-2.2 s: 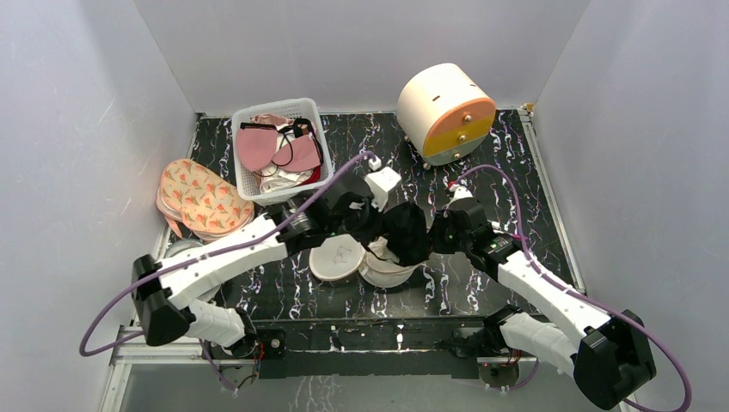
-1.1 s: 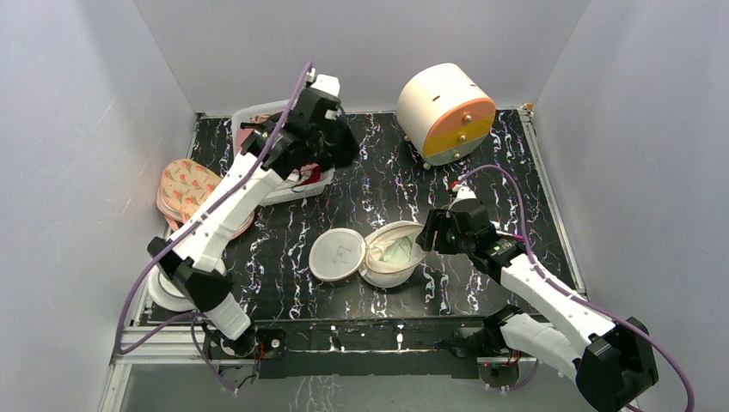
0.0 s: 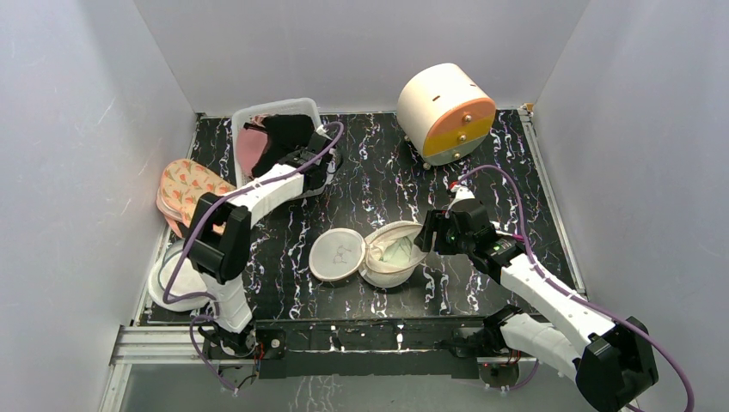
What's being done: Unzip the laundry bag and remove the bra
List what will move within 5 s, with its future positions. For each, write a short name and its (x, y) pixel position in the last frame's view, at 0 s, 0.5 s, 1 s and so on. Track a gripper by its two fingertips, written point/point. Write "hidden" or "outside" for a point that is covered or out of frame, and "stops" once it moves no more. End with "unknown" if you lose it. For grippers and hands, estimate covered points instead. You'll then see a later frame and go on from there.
robot's left gripper: (283, 176)/(283, 176) (268, 170)/(298, 180) (310, 192)/(340, 192) (382, 246)/(403, 255) (405, 258)/(409, 261) (404, 249)/(405, 250) (408, 243)/(412, 244) (402, 237)/(419, 244) (409, 237)/(409, 237) (410, 239)/(410, 239) (410, 247)/(410, 247)
robot's right gripper: (416, 240)/(433, 241) (414, 241)/(431, 242) (416, 252)/(432, 254) (420, 263)/(426, 264) (420, 266)/(424, 267) (420, 266)/(423, 267) (419, 267)/(422, 267) (419, 267)/(422, 267) (419, 267)/(422, 267) (417, 259)/(421, 260) (411, 253)/(424, 255)

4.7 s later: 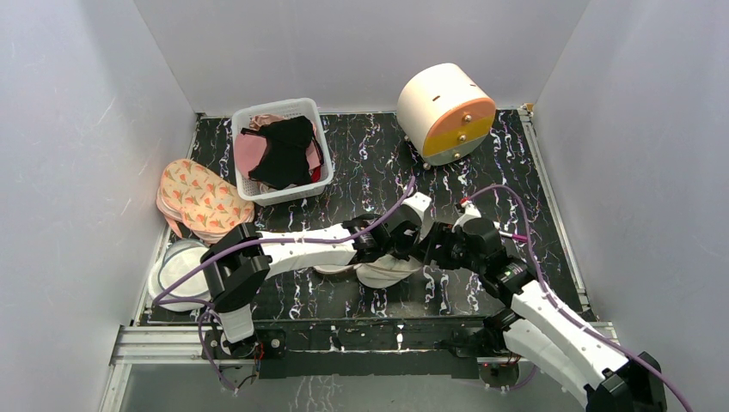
pale green bra: hidden hidden hidden hidden (392, 265) (394, 262) (398, 256) hidden hidden (276, 131) (281, 146)
robot's left gripper: (410, 245)/(410, 245) (403, 254)/(403, 254) (403, 242)/(403, 242) (406, 246)/(408, 246) (408, 246)/(408, 246) (408, 247)/(408, 247) (405, 224)/(405, 224) (392, 178)/(392, 178) (318, 136)/(318, 136) (276, 121)/(276, 121) (275, 145)/(277, 146)
robot's right gripper: (411, 252)/(426, 254) (420, 252)/(423, 252) (413, 253)/(415, 253) (413, 254)/(415, 254) (412, 254)/(414, 254) (414, 253)/(417, 254) (418, 255)/(421, 255) (418, 248)/(430, 249) (416, 236)/(442, 240) stops

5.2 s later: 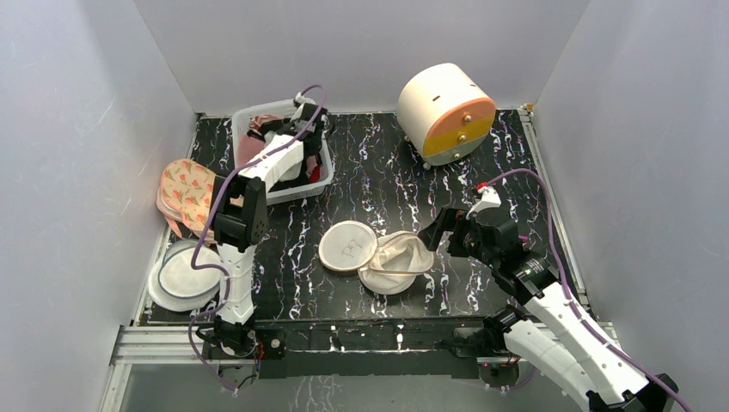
round white mesh laundry bag: (376, 256) (376, 256) (376, 256) (376, 256) (376, 256) (376, 256) (376, 256) (376, 256) (377, 255) (376, 251) (373, 237)
robot's left gripper: (274, 149)/(276, 150) (263, 142)/(286, 145) (248, 142)/(284, 138) (272, 178)/(305, 176) (298, 248)/(324, 240) (321, 277)/(334, 260) (324, 274)/(332, 263) (329, 270)/(333, 264) (332, 265)/(334, 262) (332, 239)/(332, 239) (331, 209)/(331, 209)

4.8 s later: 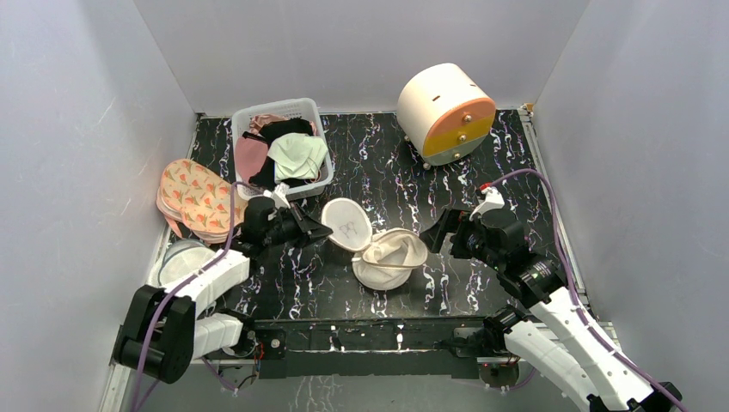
round white mesh laundry bag: (374, 245) (372, 227) (381, 235) (381, 242) (380, 244) (378, 246) stops
robot's left gripper: (332, 230)/(332, 230) (334, 203)/(334, 203) (353, 220)/(353, 220) (364, 230)/(364, 230) (370, 257)/(370, 257) (364, 280)/(364, 282) (368, 260)/(371, 292) (335, 196)/(361, 218) (263, 151)/(296, 146) (192, 114)/(234, 108) (186, 116)/(229, 110)
robot's right gripper: (421, 235)/(448, 238) (421, 236)/(448, 239) (421, 235)/(448, 238) (425, 233)/(452, 237) (436, 225)/(464, 230) (436, 224)/(463, 230) (436, 225)/(463, 230) (435, 225)/(462, 231) (434, 216)/(466, 221) (448, 142)/(489, 143) (456, 132)/(497, 131)

